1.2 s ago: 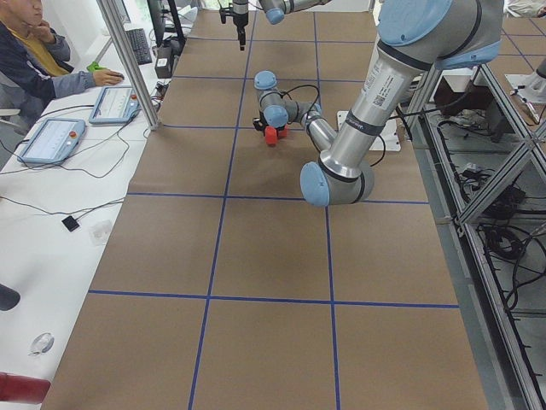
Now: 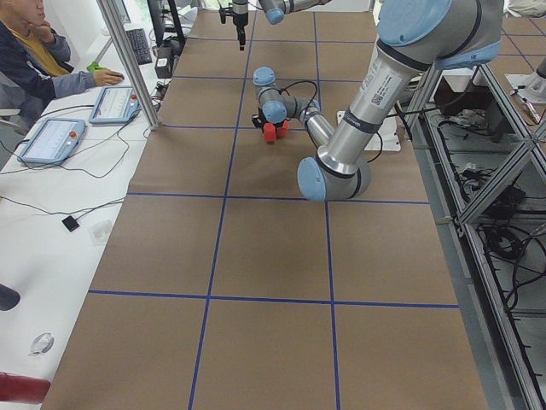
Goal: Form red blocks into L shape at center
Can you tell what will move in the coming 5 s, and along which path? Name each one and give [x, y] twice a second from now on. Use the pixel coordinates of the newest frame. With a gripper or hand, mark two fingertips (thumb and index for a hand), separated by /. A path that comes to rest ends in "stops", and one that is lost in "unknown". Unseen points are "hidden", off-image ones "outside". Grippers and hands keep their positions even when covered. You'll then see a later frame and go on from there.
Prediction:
robot's left gripper: [264, 132]/[275, 132] [263, 133]/[274, 133] [263, 133]/[274, 133] [264, 134]/[275, 134] [264, 134]/[275, 134] [264, 134]/[276, 134] [263, 133]/[277, 133] [260, 129]/[278, 129] [247, 133]/[268, 133] [224, 168]/[246, 166] [216, 224]/[236, 211]
robot's right gripper: [240, 50]/[237, 40] [240, 50]/[237, 41] [240, 50]/[237, 41] [240, 50]/[237, 41] [240, 50]/[237, 41] [240, 50]/[237, 41] [240, 51]/[237, 41] [240, 51]/[237, 41] [240, 50]/[238, 40] [240, 46]/[238, 36] [241, 34]/[240, 24]

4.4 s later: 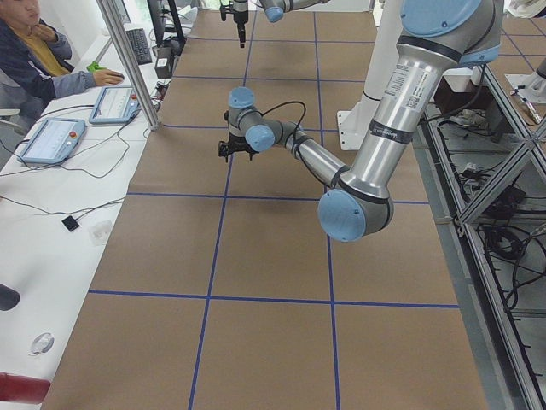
hand in image (person's right) on the left: [114, 73]/[124, 77] [114, 73]/[124, 77] [114, 73]/[124, 77] [114, 73]/[124, 77] [72, 51]/[77, 50] [27, 28]/[28, 23] [5, 16]/[6, 9] [8, 19]/[12, 11] [14, 24]/[16, 16] [15, 25]/[15, 16] [9, 20]/[6, 10]
hand in image (person's left) on the right: [39, 24]/[30, 29] [36, 23]/[25, 27] [34, 22]/[20, 26] [31, 21]/[16, 24] outside outside outside outside outside [34, 19]/[25, 14] [27, 14]/[18, 8]
robot's left gripper: [228, 161]/[250, 159] [215, 215]/[236, 204] [224, 272]/[239, 252] [236, 310]/[249, 282] [248, 308]/[258, 278] [250, 303]/[259, 273] [250, 304]/[259, 273] stops
robot's right gripper: [240, 47]/[238, 38] [241, 36]/[239, 27] [248, 24]/[246, 15] [255, 23]/[253, 13] [256, 22]/[255, 13] [257, 22]/[256, 13] [257, 20]/[256, 11] [262, 9]/outside stops

